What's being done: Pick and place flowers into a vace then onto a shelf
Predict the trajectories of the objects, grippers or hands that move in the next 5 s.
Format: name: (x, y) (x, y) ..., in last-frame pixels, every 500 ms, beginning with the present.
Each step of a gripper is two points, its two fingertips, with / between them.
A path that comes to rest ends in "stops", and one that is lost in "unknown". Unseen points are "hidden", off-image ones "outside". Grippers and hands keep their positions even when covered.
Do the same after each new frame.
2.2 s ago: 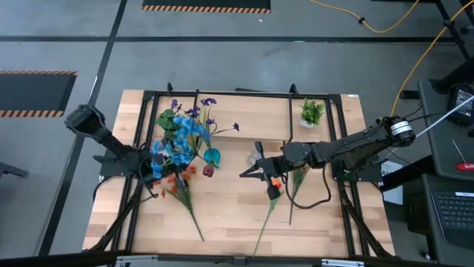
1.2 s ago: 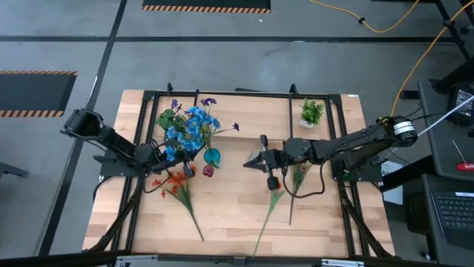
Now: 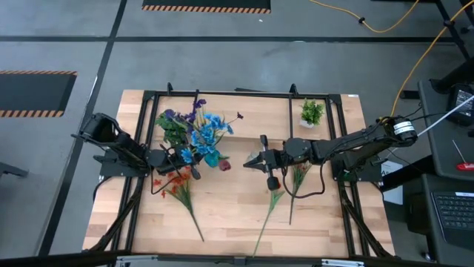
blue flower bunch: (207, 139) (209, 142) (212, 145) (214, 146) stops
robot's left gripper: (212, 148)/(212, 149) (212, 149)/(213, 150) (211, 147)/(214, 153) (209, 147)/(212, 155) (202, 150)/(205, 158) (201, 164)/(202, 167) (206, 183)/(206, 183) (207, 193)/(208, 193) (210, 204)/(210, 204) (201, 214)/(201, 214) (189, 211)/(190, 211)
robot's right gripper: (244, 166)/(244, 166) (244, 166)/(244, 166) (244, 166)/(244, 166) (244, 166)/(244, 166) (245, 166)/(245, 166) (251, 164)/(251, 164) (262, 167)/(262, 167) (263, 179)/(263, 179) (261, 191)/(261, 191) (260, 195)/(260, 195) (261, 197)/(261, 197)

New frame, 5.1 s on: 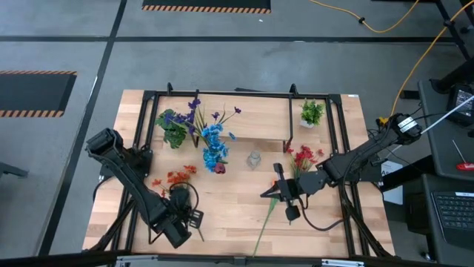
orange flower bunch: (181, 194) (181, 194) (181, 194) (181, 192) (184, 191) (187, 190) (194, 200) (201, 216) (232, 221) (255, 238) (256, 231)
robot's left gripper: (187, 210)/(188, 211) (184, 209)/(192, 211) (184, 207)/(193, 207) (186, 204)/(195, 204) (187, 204)/(193, 205) (187, 205)/(190, 205) (180, 220)/(180, 220) (187, 232)/(187, 232) (211, 231)/(211, 231) (232, 238)/(232, 238) (235, 235)/(235, 236)
robot's right gripper: (261, 197)/(261, 197) (264, 202)/(264, 202) (264, 203)/(264, 203) (265, 203)/(265, 203) (265, 203)/(265, 203) (265, 203)/(265, 203) (265, 203)/(265, 203) (266, 207)/(266, 207) (281, 209)/(281, 209) (289, 204)/(289, 204) (289, 203)/(289, 203)

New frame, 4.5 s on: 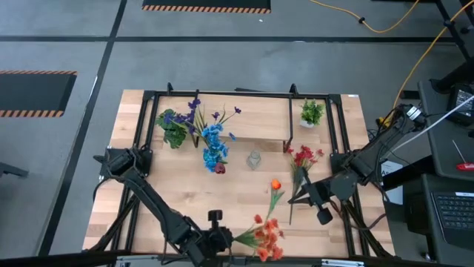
orange flower bunch: (255, 238) (256, 231) (257, 219) (257, 203) (258, 197) (258, 194) (258, 195) (258, 196) (258, 197) stops
robot's left gripper: (232, 238)/(232, 238) (235, 235)/(235, 236) (239, 213)/(239, 213) (246, 204)/(246, 204) (247, 199)/(247, 199) (248, 196)/(248, 197) (248, 196)/(248, 197) (248, 198)/(248, 198) (248, 197)/(248, 197) (248, 197)/(248, 197) (245, 198)/(244, 206)
robot's right gripper: (289, 204)/(289, 204) (289, 203)/(289, 203) (289, 204)/(289, 204) (280, 200)/(280, 199) (277, 196)/(277, 194) (275, 196)/(273, 188) (260, 202)/(257, 192) (247, 204)/(245, 193) (247, 203)/(245, 193) (246, 199)/(246, 198) (247, 200)/(247, 200)

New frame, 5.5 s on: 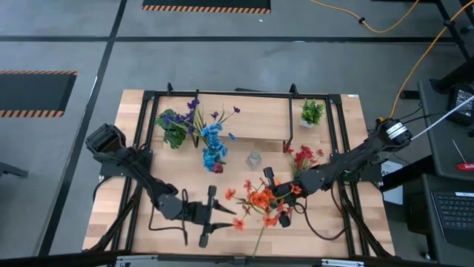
orange flower bunch: (261, 202) (270, 176) (273, 149) (265, 143) (258, 143) (255, 142) (255, 140) (257, 141) (259, 143) (261, 147) (261, 151)
robot's left gripper: (236, 215)/(235, 225) (228, 222)/(228, 223) (228, 220)/(228, 220) (229, 219)/(229, 219) (229, 219)/(229, 219) (229, 219)/(229, 219) (229, 219)/(229, 219) (229, 219)/(229, 219) (229, 219)/(229, 219) (229, 219)/(229, 219) (234, 214)/(234, 214)
robot's right gripper: (250, 203)/(250, 203) (260, 178)/(260, 178) (264, 155)/(264, 155) (260, 149)/(260, 149) (256, 149)/(256, 149) (255, 149)/(255, 148) (256, 148)/(256, 148) (258, 149)/(258, 147) (258, 152)/(259, 145) (263, 152)/(265, 143) (276, 145)/(279, 137)

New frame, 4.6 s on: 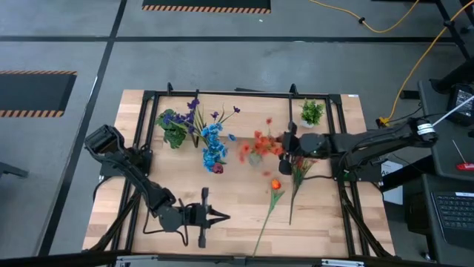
orange flower bunch: (261, 148) (261, 152) (260, 156) (260, 161) stops
robot's left gripper: (230, 218)/(230, 218) (235, 213)/(235, 213) stops
robot's right gripper: (266, 150)/(268, 141) (280, 144)/(282, 136) (287, 149)/(287, 149) (287, 168)/(287, 168) (298, 182)/(298, 182) (298, 185)/(298, 185) (297, 190)/(301, 187) (296, 191)/(301, 187) (295, 190)/(301, 187) (296, 192)/(302, 189) (292, 192)/(298, 190)

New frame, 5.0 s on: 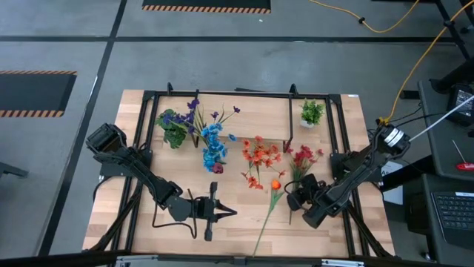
red flower bunch: (299, 177) (297, 174) (295, 171) (296, 168) (302, 167) (309, 166) (308, 168) (293, 179) (282, 192) (272, 201) (252, 213)
robot's right gripper: (292, 192)/(298, 190) (291, 190)/(297, 188) (297, 189)/(298, 188) (304, 188)/(304, 188) (314, 187)/(314, 187) (322, 186)/(322, 186) (326, 182)/(326, 182) (314, 199)/(314, 199) (309, 214)/(309, 214) (305, 207)/(305, 207) (287, 231)/(287, 231)

